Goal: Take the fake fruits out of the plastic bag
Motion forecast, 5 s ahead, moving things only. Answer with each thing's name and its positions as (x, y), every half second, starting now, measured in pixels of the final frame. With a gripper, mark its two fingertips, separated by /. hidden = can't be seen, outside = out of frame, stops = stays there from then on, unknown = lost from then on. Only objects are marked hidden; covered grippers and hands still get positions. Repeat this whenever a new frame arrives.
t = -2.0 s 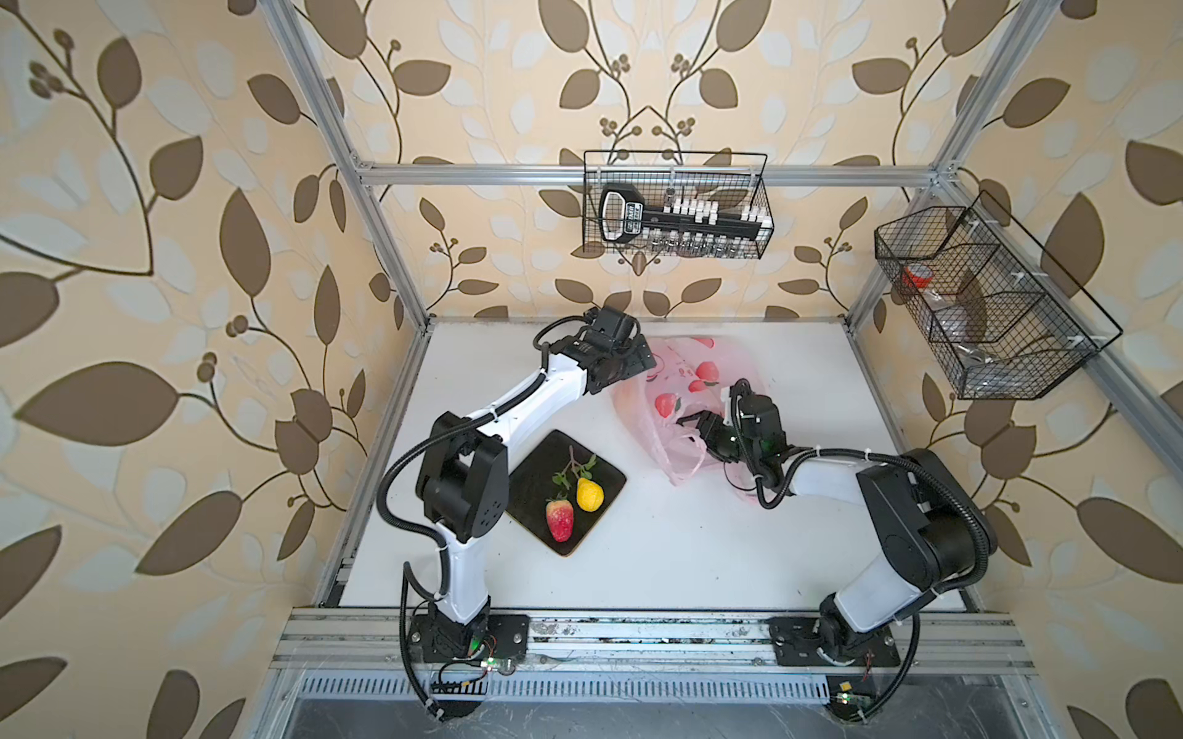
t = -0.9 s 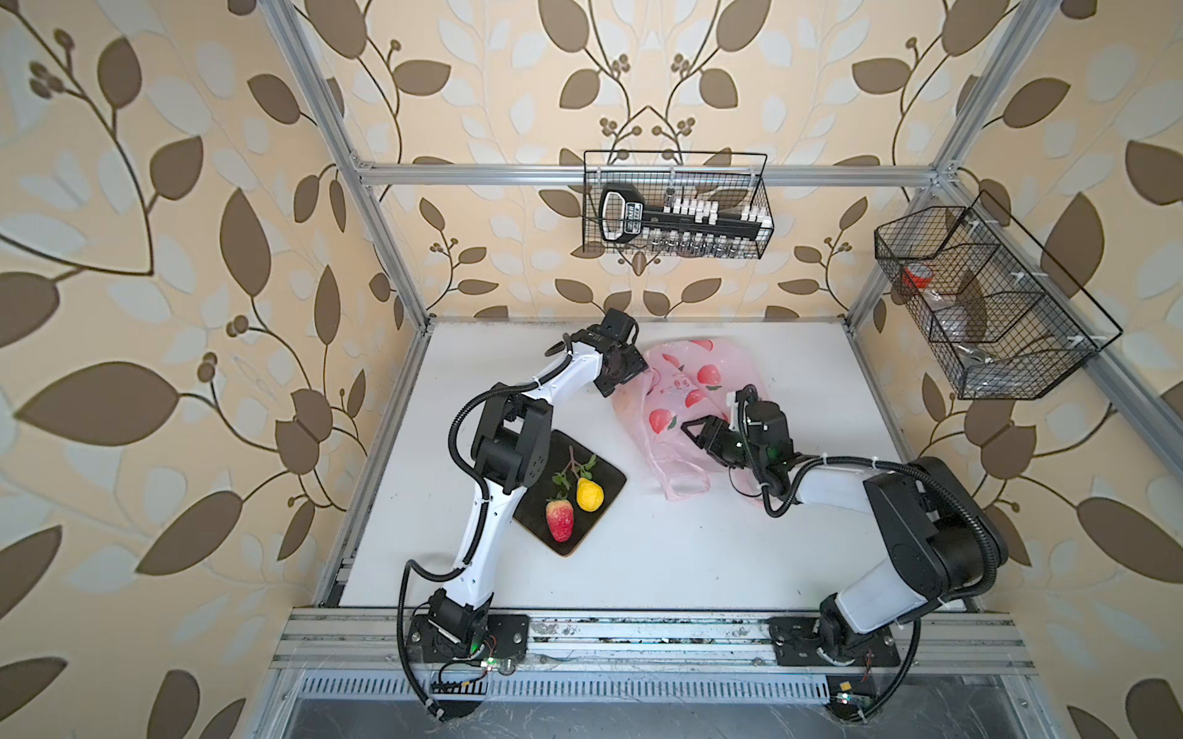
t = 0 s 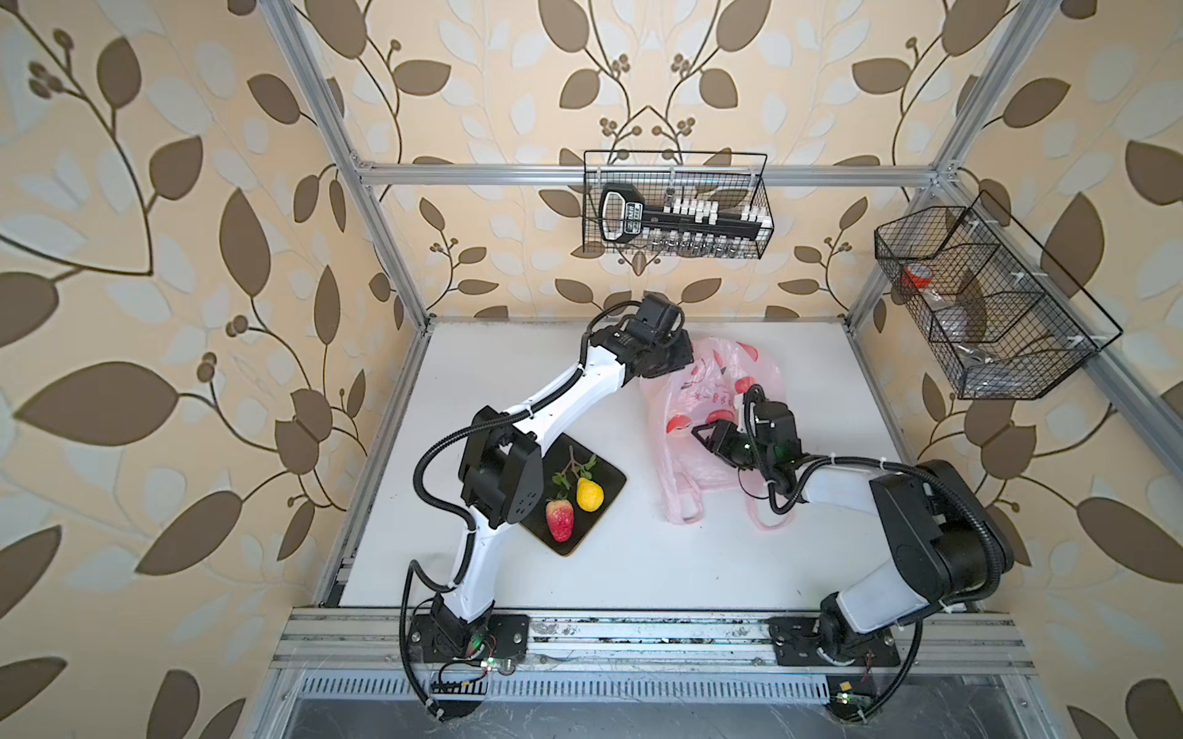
round yellow-orange fruit: hidden (725, 477) (723, 476) (723, 474) (723, 473) (706, 473) (625, 473) (544, 473) (515, 475) (519, 478) (523, 481)
left gripper: (686, 364)/(689, 358) (676, 369)/(680, 364) (675, 371)/(679, 365) (669, 364)/(667, 341) (633, 389)/(626, 355) (582, 435)/(574, 398) (538, 455)/(524, 421) (493, 476)/(475, 444) (500, 480)/(483, 447) (540, 472)/(530, 438) (581, 465)/(577, 429)
right gripper: (693, 430)/(712, 454) (712, 445)/(728, 472) (716, 452)/(728, 481) (719, 455)/(727, 487) (724, 457)/(728, 490) (708, 458)/(712, 490) (626, 458)/(630, 490) (545, 458)/(548, 490) (550, 451)/(556, 484) (613, 439)/(622, 474) (676, 428)/(689, 464)

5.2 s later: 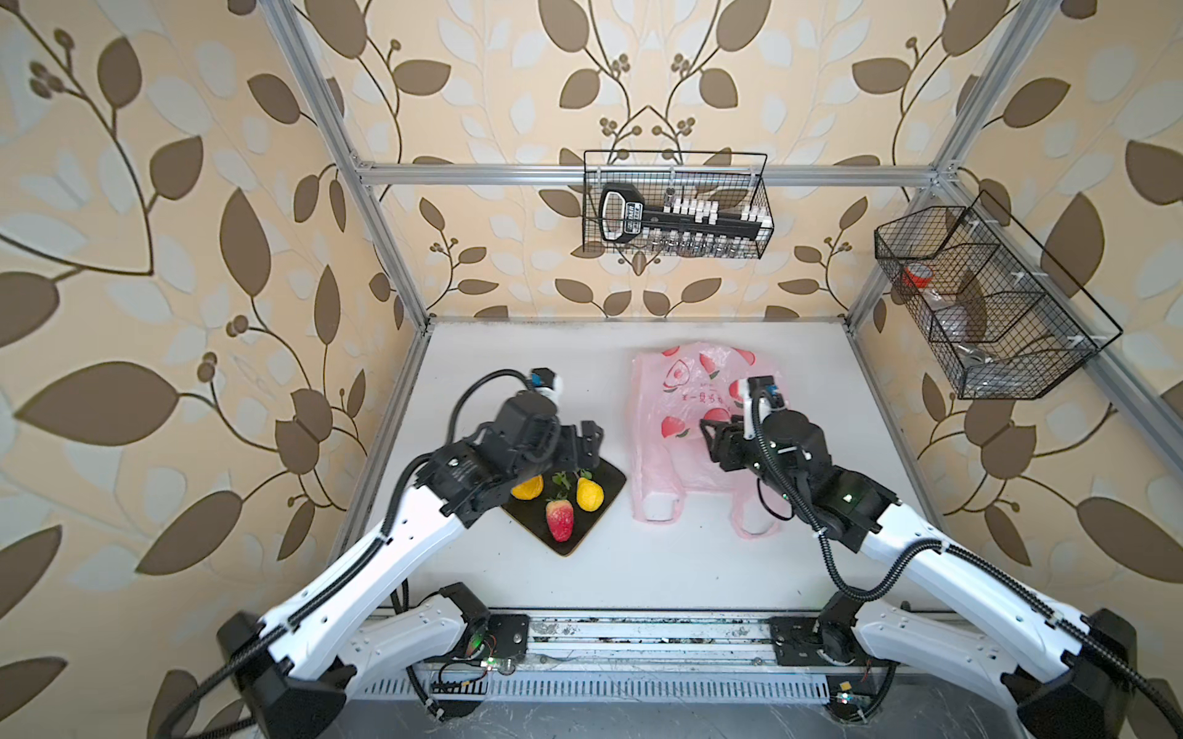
small pink peach: hidden (715, 443) (715, 443) (715, 443) (715, 445) (713, 447) hidden hidden hidden (728, 453) (695, 491)
left gripper: (597, 462)/(595, 425) (701, 560)/(728, 530) (686, 551)/(723, 523) (684, 543)/(715, 517) (686, 519)/(698, 508) (688, 494)/(693, 488) (689, 488)/(692, 481) (689, 485)/(691, 477) (686, 488)/(688, 480) (669, 484)/(669, 477) (649, 442)/(647, 434)
right gripper: (701, 423)/(715, 460) (778, 438)/(782, 473) (784, 447)/(787, 482) (784, 447)/(787, 482) (761, 446)/(768, 478) (728, 444)/(740, 473) (719, 448)/(727, 474) (711, 446)/(717, 471) (708, 442)/(713, 462) (721, 445)/(726, 464) (684, 484)/(697, 503)

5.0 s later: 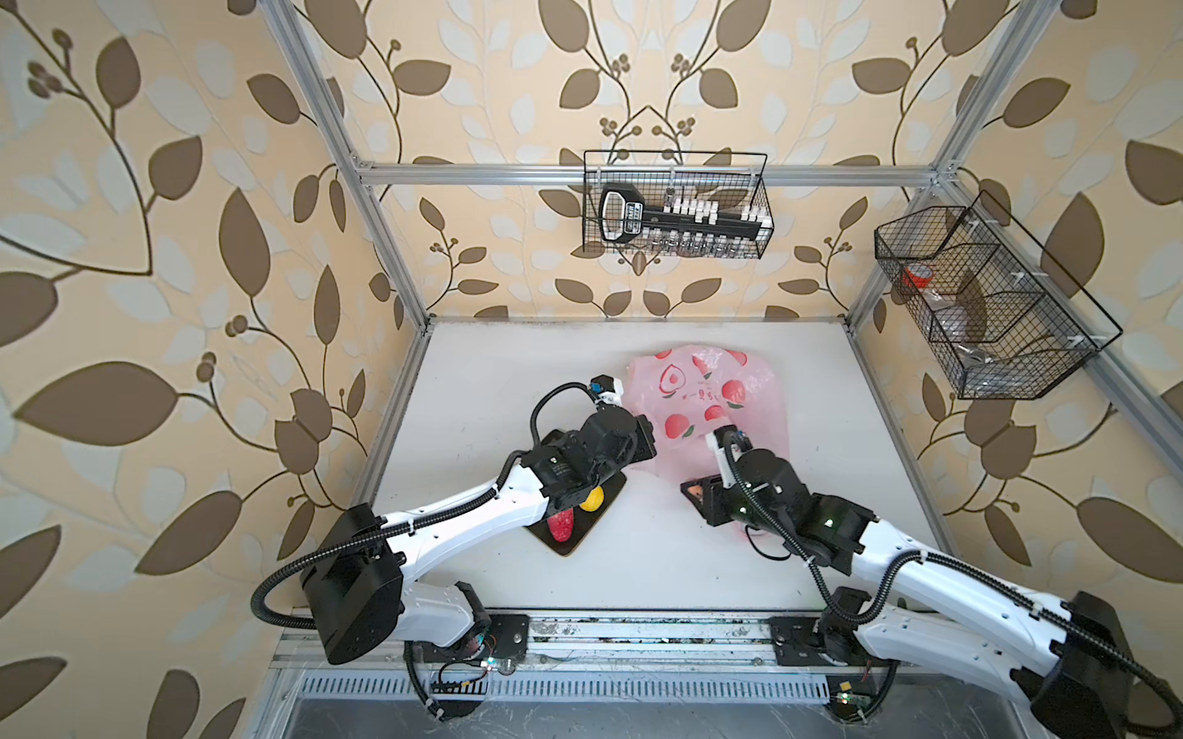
small pink peach: (695, 491) (641, 508) hidden (601, 475) (601, 475) (601, 475) (601, 475) hidden hidden (601, 475) hidden
red apple: hidden (691, 426) (689, 423) (689, 423) (689, 423) (691, 427) hidden hidden hidden (706, 436) (725, 442)
left gripper: (649, 442)/(647, 434) (640, 429)/(638, 422) (632, 427)/(630, 419) (632, 427)/(630, 419) (634, 427)/(633, 419) (644, 430)/(642, 422) (662, 435)/(660, 428) (674, 442)/(672, 435) (675, 444)/(674, 438) (661, 437)/(659, 430) (662, 457)/(661, 449)
right gripper: (684, 484)/(697, 503) (622, 492)/(634, 510) (597, 466)/(606, 488) (616, 473)/(630, 502) (658, 478)/(676, 510) (682, 449)/(695, 479) (681, 425)/(688, 451) (679, 416)/(686, 440) (685, 418)/(691, 440) (701, 427)/(705, 452) (719, 440)/(729, 463)

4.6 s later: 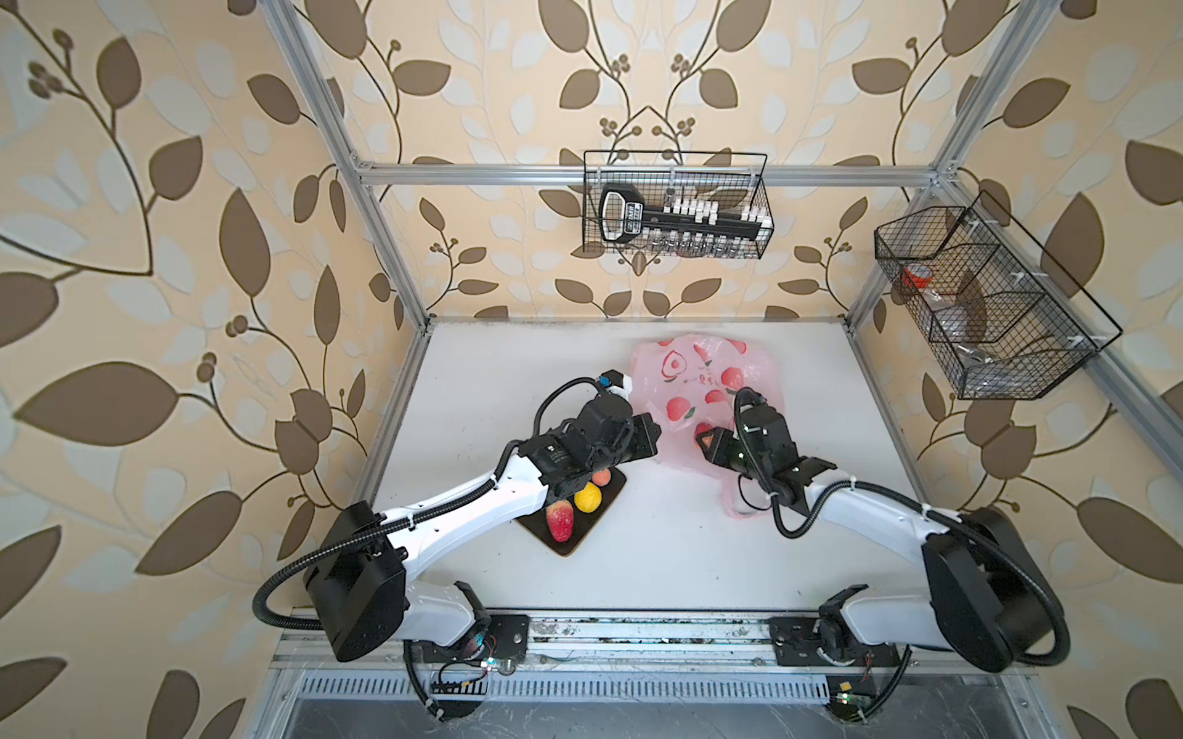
red apple: (706, 436) (730, 443) (660, 420) (551, 443) (551, 453) hidden hidden hidden hidden (551, 460) (551, 460)
left gripper: (658, 436)/(656, 429) (664, 462)/(662, 454) (611, 473)/(608, 440) (516, 473)/(505, 432) (506, 485)/(494, 443) (516, 480)/(503, 442) (587, 473)/(586, 434) (627, 490)/(637, 457) (660, 515)/(679, 487) (688, 528)/(713, 508) (698, 501)/(710, 488)
right gripper: (704, 429)/(708, 454) (723, 443)/(734, 466) (655, 418)/(667, 443) (549, 434)/(556, 460) (543, 445)/(556, 471) (542, 445)/(560, 475) (668, 441)/(680, 475) (714, 443)/(724, 479) (739, 447)/(748, 484) (755, 450)/(762, 486) (729, 445)/(735, 478)

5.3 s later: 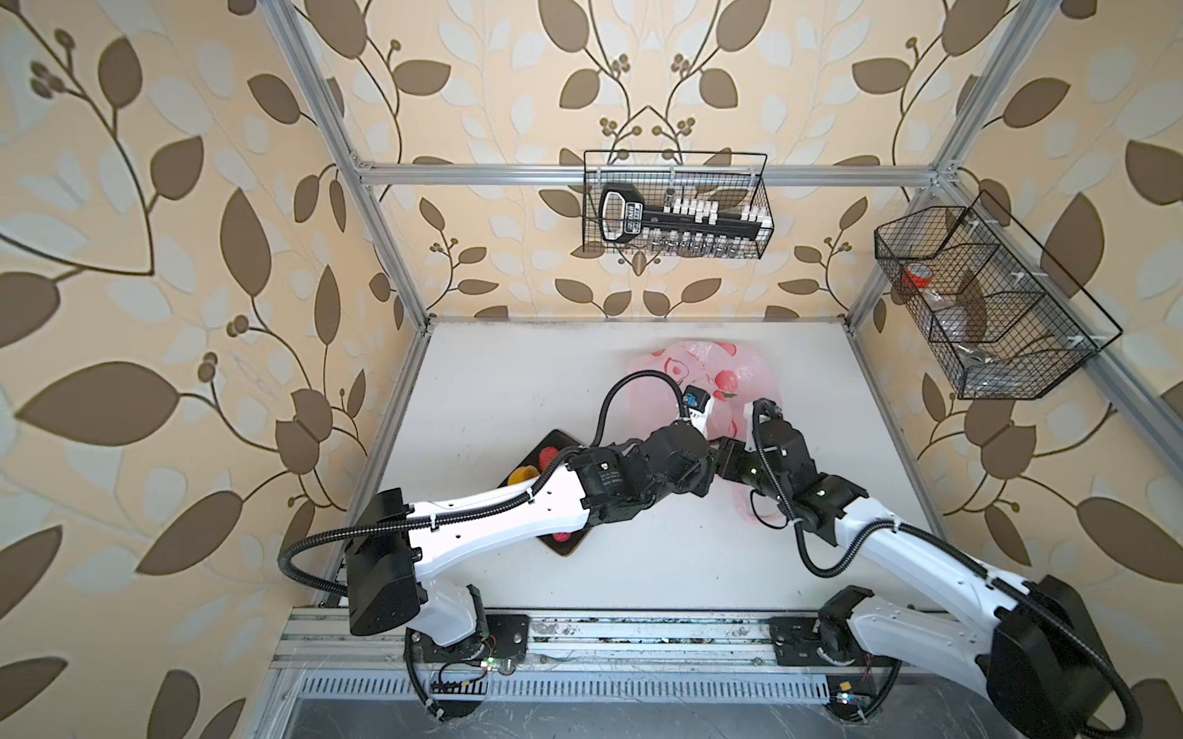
small fruit with green leaves: hidden hidden hidden hidden hidden (734, 423) (747, 428) (724, 428) (677, 421) hidden hidden
left gripper: (704, 484)/(708, 477) (696, 488)/(700, 481) (689, 492)/(693, 485) (689, 498)/(693, 490) (691, 499)/(695, 491) (690, 474)/(692, 466) (693, 488)/(696, 479) (665, 486)/(667, 465) (595, 464)/(592, 425) (534, 471)/(524, 428) (534, 471)/(521, 429)
right gripper: (713, 442)/(719, 473) (719, 426)/(723, 452) (723, 413)/(727, 435) (727, 408)/(728, 431) (730, 411)/(731, 428) (727, 413)/(732, 431) (739, 419)/(746, 439) (716, 418)/(724, 440) (639, 424)/(649, 447) (570, 458)/(579, 478) (562, 457)/(577, 484)

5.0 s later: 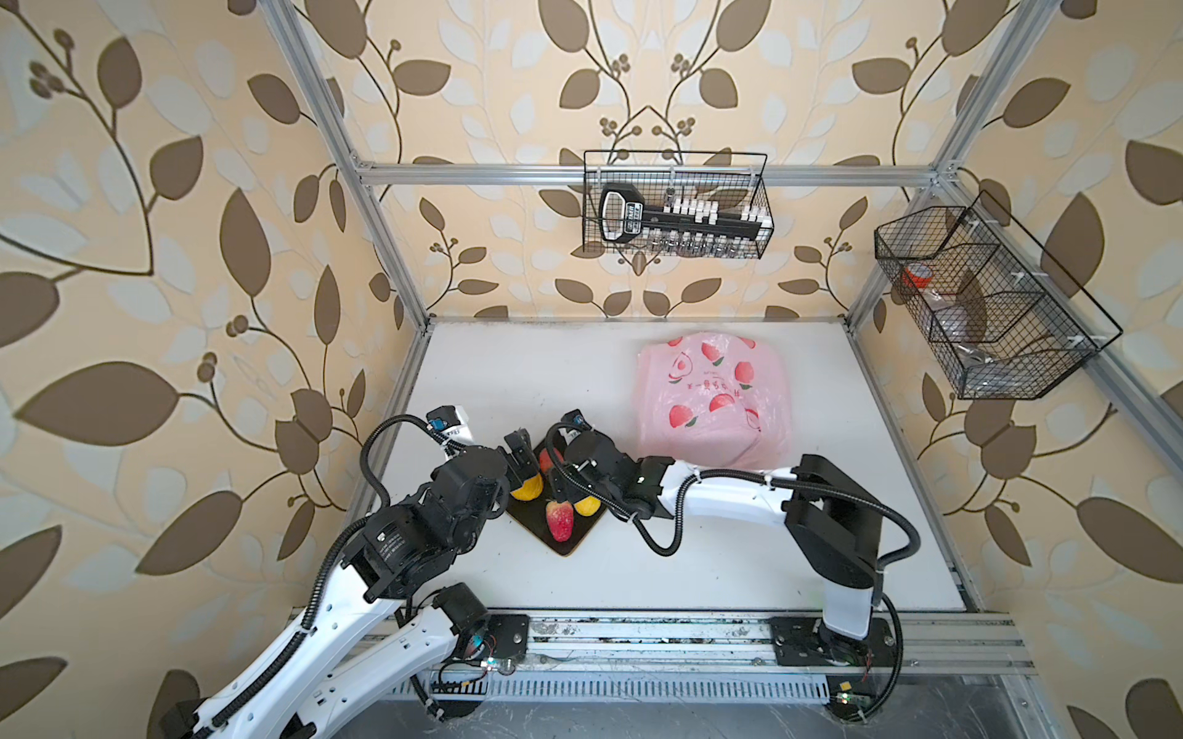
left gripper: (534, 471)/(521, 429) (580, 467)/(582, 429) (678, 522)/(703, 495) (680, 541)/(711, 523) (683, 535)/(705, 521) (698, 502)/(706, 494) (704, 483)/(708, 475) (707, 480)/(710, 473) (703, 487)/(707, 480) (699, 499)/(702, 491) (695, 504)/(701, 497)
right gripper: (562, 456)/(577, 484) (645, 440)/(658, 475) (746, 447)/(752, 485) (766, 453)/(769, 491) (770, 451)/(774, 490) (758, 446)/(762, 485) (726, 429)/(728, 465) (719, 420)/(720, 452) (725, 409)/(729, 434) (737, 397)/(737, 423) (734, 386)/(736, 414)

